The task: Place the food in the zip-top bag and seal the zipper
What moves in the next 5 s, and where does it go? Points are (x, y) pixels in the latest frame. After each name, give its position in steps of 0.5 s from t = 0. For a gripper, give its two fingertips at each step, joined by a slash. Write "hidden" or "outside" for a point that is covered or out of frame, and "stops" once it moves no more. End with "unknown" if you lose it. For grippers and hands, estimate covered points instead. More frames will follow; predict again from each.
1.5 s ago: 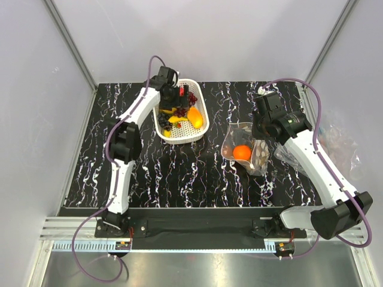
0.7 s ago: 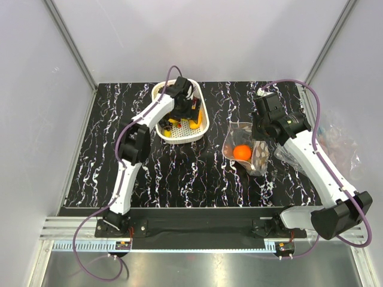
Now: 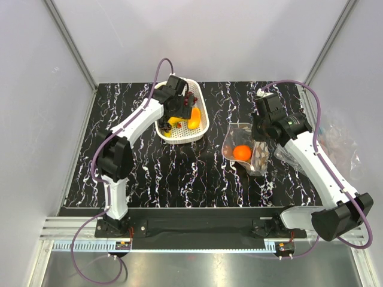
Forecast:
black grape bunch: (165, 123) (165, 123) (165, 123) (165, 123) (165, 123) (166, 124) (167, 123) (182, 121) (216, 129) (237, 143) (238, 147)
robot's left gripper: (167, 114)/(186, 116) (154, 115)/(173, 118) (153, 122)/(170, 126) (153, 119)/(169, 123) (158, 120)/(172, 124) (162, 125)/(170, 127) (167, 126)/(169, 126) (178, 111)/(180, 111) (218, 130)/(220, 131) (238, 140)/(239, 142) (237, 141)/(242, 144)

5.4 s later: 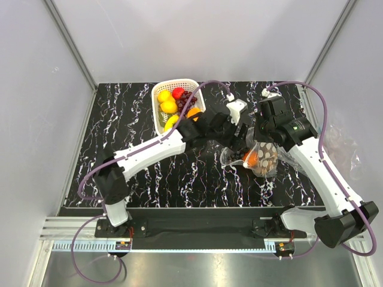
clear polka-dot zip-top bag: (252, 152) (252, 152) (252, 152) (252, 152) (252, 152) (252, 152) (252, 152) (252, 152) (252, 152) (257, 158) (258, 158)
yellow banana: (173, 123) (173, 123) (173, 123) (173, 123) (168, 121) (169, 114) (185, 119) (213, 138) (223, 143) (233, 149) (236, 153)
robot's left gripper: (232, 135)/(246, 144) (196, 112)/(213, 117) (164, 113)/(181, 117) (160, 122)/(176, 126) (163, 128)/(169, 129) (161, 115)/(168, 116) (179, 120)/(187, 122) (207, 136)/(214, 141) (215, 137)/(221, 142) (222, 139)/(228, 144) (228, 145)/(234, 150)

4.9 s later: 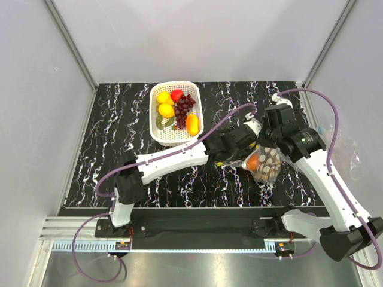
clear polka-dot zip-top bag: (258, 158) (258, 158) (256, 157) (255, 155) (255, 154) (254, 154) (255, 154) (254, 154) (252, 155) (250, 156) (246, 159)
black grape bunch: hidden hidden hidden hidden (242, 152) (242, 151) (243, 152) (241, 152) (237, 153) (234, 154) (232, 158)
yellow banana: (236, 152) (236, 154) (233, 152) (230, 155) (230, 159) (230, 158) (233, 159) (235, 155) (235, 149) (238, 144) (237, 155)
round orange: (254, 161) (253, 161) (250, 160) (251, 159) (253, 159) (253, 159) (255, 159) (253, 160) (250, 160) (249, 161) (246, 161)
robot's left gripper: (227, 145)/(233, 150) (227, 147)/(233, 152) (226, 146)/(232, 151) (225, 144)/(237, 154) (208, 139)/(223, 148) (196, 155)/(209, 163) (204, 158)/(213, 165) (215, 160)/(219, 163) (215, 158)/(219, 161) (224, 149)/(227, 153) (227, 158)/(230, 161)
robot's right gripper: (260, 138)/(260, 138) (260, 134)/(260, 134) (257, 134)/(257, 134) (255, 133)/(255, 133) (256, 134)/(256, 134) (257, 134)/(257, 134) (256, 134)/(256, 134) (257, 134)/(257, 134) (256, 135)/(256, 135) (252, 136)/(252, 136) (245, 139)/(245, 139)

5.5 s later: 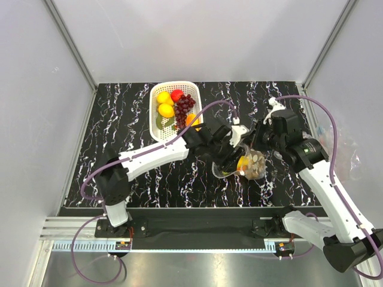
clear polka-dot zip-top bag: (241, 161) (242, 161) (241, 160) (239, 161) (216, 158) (199, 158) (191, 158) (193, 161) (186, 161) (186, 166) (197, 167)
black grape bunch: (229, 163) (229, 162) (230, 161) (229, 160) (212, 158) (197, 161) (188, 163) hidden (178, 168) (184, 173) (195, 172)
yellow banana: (236, 166) (237, 167) (238, 167) (235, 167) (220, 167) (201, 174) (190, 178) (190, 181) (184, 183) (191, 188) (204, 185)
round orange: (243, 162) (242, 163) (242, 163) (241, 163) (217, 159) (205, 158) (199, 158) (198, 159) (186, 156) (178, 162) (190, 161)
robot's left gripper: (226, 160)/(235, 170) (213, 144)/(226, 155) (209, 147)/(221, 155) (223, 149)/(223, 149) (200, 138)/(200, 138) (175, 134)/(175, 134) (174, 139)/(174, 139) (177, 142)/(177, 142) (180, 140)/(180, 140) (188, 151)/(188, 151) (185, 140)/(196, 137)
robot's right gripper: (245, 140)/(245, 140) (246, 143)/(246, 143) (246, 143)/(246, 143) (243, 145)/(243, 145) (229, 156)/(235, 157) (214, 173)/(222, 171) (192, 182)/(200, 173) (178, 178)/(192, 169) (179, 163)/(186, 160) (189, 168)/(189, 168) (195, 165)/(195, 165)

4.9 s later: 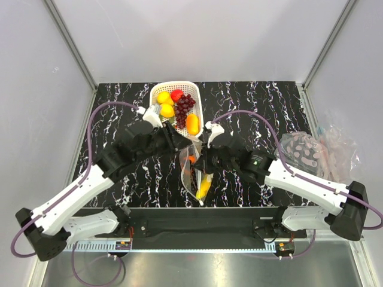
clear polka-dot zip-top bag: (196, 168) (199, 163) (201, 161) (203, 158) (205, 153) (200, 155) (198, 157) (199, 157) (196, 157) (192, 157) (187, 157)
black grape bunch: (194, 173) (198, 168) (201, 166) (201, 164) (202, 162) (197, 163) (194, 163) (194, 163) (193, 163) (190, 163) (185, 161)
yellow banana: (204, 186) (207, 180) (209, 177) (207, 176) (206, 174) (195, 173) (190, 173) (192, 174) (190, 173) (185, 172) (178, 171)
round orange: (190, 161) (191, 163) (195, 161) (199, 156) (202, 150) (199, 150) (198, 150) (197, 150) (196, 149) (193, 148) (190, 146)
robot's left gripper: (186, 143)/(191, 141) (178, 135)/(197, 136) (174, 160)/(191, 164) (188, 164)/(193, 165) (195, 154)/(195, 154) (193, 147)/(193, 147) (190, 147)/(190, 147) (190, 147)/(191, 147) (196, 152)/(199, 153) (188, 149)/(197, 153) (177, 146)/(188, 150)
robot's right gripper: (195, 165)/(195, 165) (206, 155)/(206, 155) (210, 152)/(210, 152) (210, 152)/(210, 152) (214, 152)/(214, 152) (202, 148)/(210, 150) (202, 140)/(221, 142) (203, 133)/(221, 141) (201, 131)/(216, 141) (200, 126)/(215, 136) (204, 130)/(221, 136)

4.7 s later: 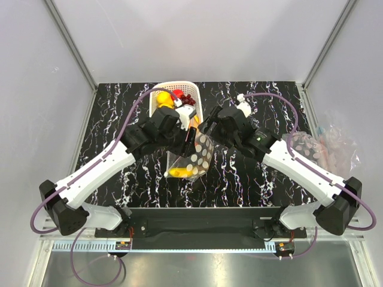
clear polka-dot zip-top bag: (191, 157) (187, 157) (187, 157) (186, 157) (184, 158) (182, 160) (192, 158) (201, 157) (211, 157) stops
black grape bunch: (190, 163) (185, 161) (185, 161) (184, 161) (183, 163) (183, 164) (193, 163) (203, 164) (212, 166) stops
yellow banana: (184, 172) (178, 171) (178, 170) (177, 170) (176, 173) (173, 173) (179, 169) (186, 165) (194, 161) stops
round orange: (193, 147) (190, 146) (189, 147) (188, 149) (186, 152) (187, 154) (203, 158) (215, 162) (225, 166) stops
robot's left gripper: (184, 146)/(195, 151) (182, 149)/(183, 150) (182, 147)/(182, 147) (177, 142)/(177, 142) (175, 146)/(175, 146) (171, 148)/(171, 148) (169, 143)/(171, 145) (158, 137)/(178, 143) (166, 146)/(181, 147) (169, 141)/(177, 142) (170, 147)/(180, 147)
robot's right gripper: (200, 127)/(216, 135) (207, 131)/(223, 137) (211, 132)/(226, 129) (205, 134)/(214, 126) (193, 132)/(197, 125) (180, 140)/(182, 137) (196, 143)/(196, 143) (217, 146)/(217, 146) (225, 148)/(225, 148) stops

